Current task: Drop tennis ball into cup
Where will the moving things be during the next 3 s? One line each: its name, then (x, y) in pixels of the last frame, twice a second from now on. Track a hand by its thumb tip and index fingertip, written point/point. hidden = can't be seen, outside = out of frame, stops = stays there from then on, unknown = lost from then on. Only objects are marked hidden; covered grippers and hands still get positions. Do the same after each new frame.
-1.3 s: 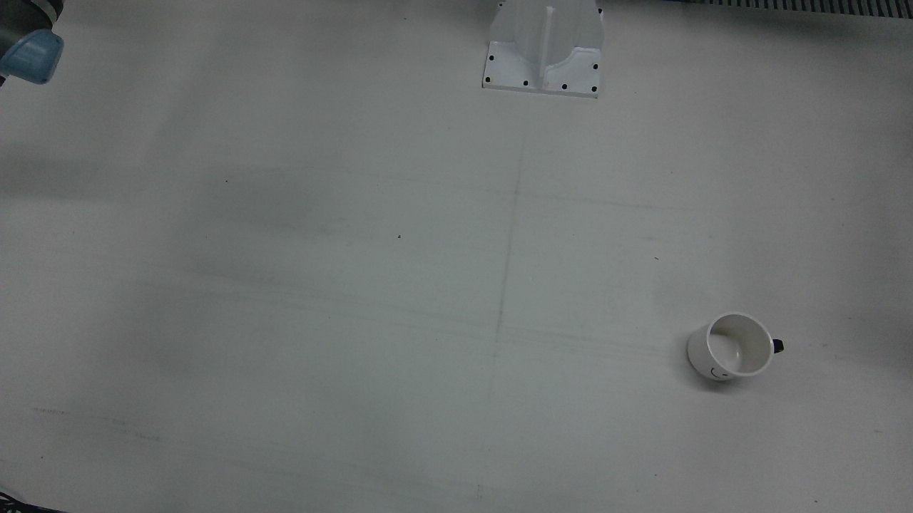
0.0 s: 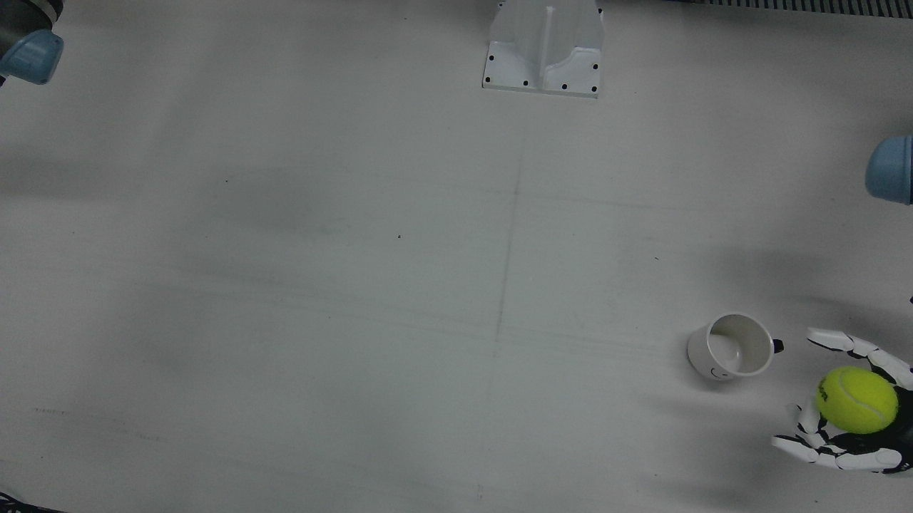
yellow tennis ball: (857, 400) (809, 368) (774, 352) (746, 348) (728, 348) (727, 354) (725, 355)
black and white robot hand: (809, 335)/(773, 440) (768, 309)/(728, 401) (750, 293)/(707, 395) (747, 283)/(702, 409) (764, 290)/(738, 450) (802, 316)/(816, 512) outside

